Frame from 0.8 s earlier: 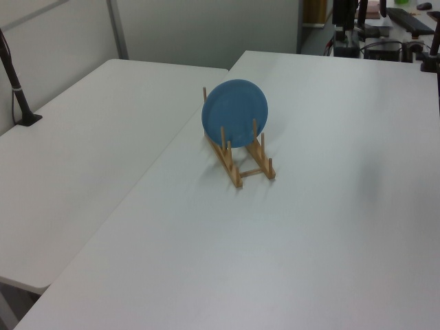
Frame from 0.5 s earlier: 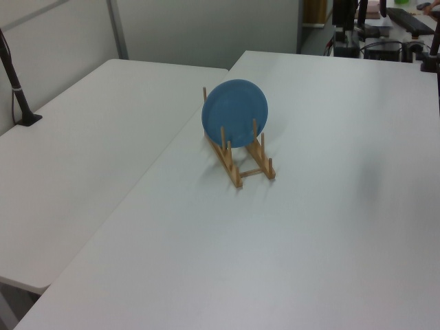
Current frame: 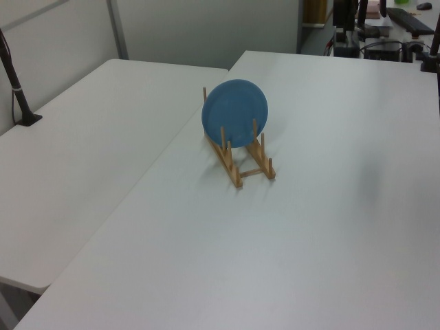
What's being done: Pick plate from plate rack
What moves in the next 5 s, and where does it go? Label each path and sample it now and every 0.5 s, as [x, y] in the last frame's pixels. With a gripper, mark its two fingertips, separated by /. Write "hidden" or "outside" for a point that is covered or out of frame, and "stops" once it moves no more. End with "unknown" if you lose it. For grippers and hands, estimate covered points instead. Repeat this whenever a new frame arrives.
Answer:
blue plate: [234, 113] [234, 113] [234, 113] [234, 113] [234, 113] [234, 113] [234, 113] [234, 113] [234, 113] [238, 112] [239, 95]
gripper: [350, 30]/[341, 41] [348, 33]/[343, 44] [336, 42]/[335, 54] [316, 43]/[315, 55] [289, 40]/[288, 55] [262, 59]/[261, 75] [253, 73]/[253, 82] [249, 80]/[249, 89] [249, 81]/[248, 87] [249, 79]/[249, 81] [249, 61]/[249, 63]

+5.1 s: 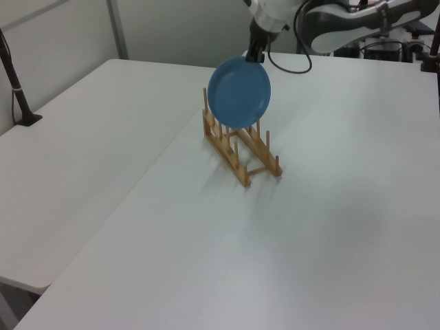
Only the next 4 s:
blue plate: [239, 92] [247, 75] [271, 85] [343, 113] [349, 152] [350, 161] [350, 166] stops
gripper: [249, 58]/[249, 60] [256, 40]/[256, 42] [277, 55]/[277, 56] [328, 88]/[329, 88] [331, 130]/[332, 130] [329, 143]/[333, 145] [321, 114]/[330, 121] [328, 60]/[331, 74] unknown

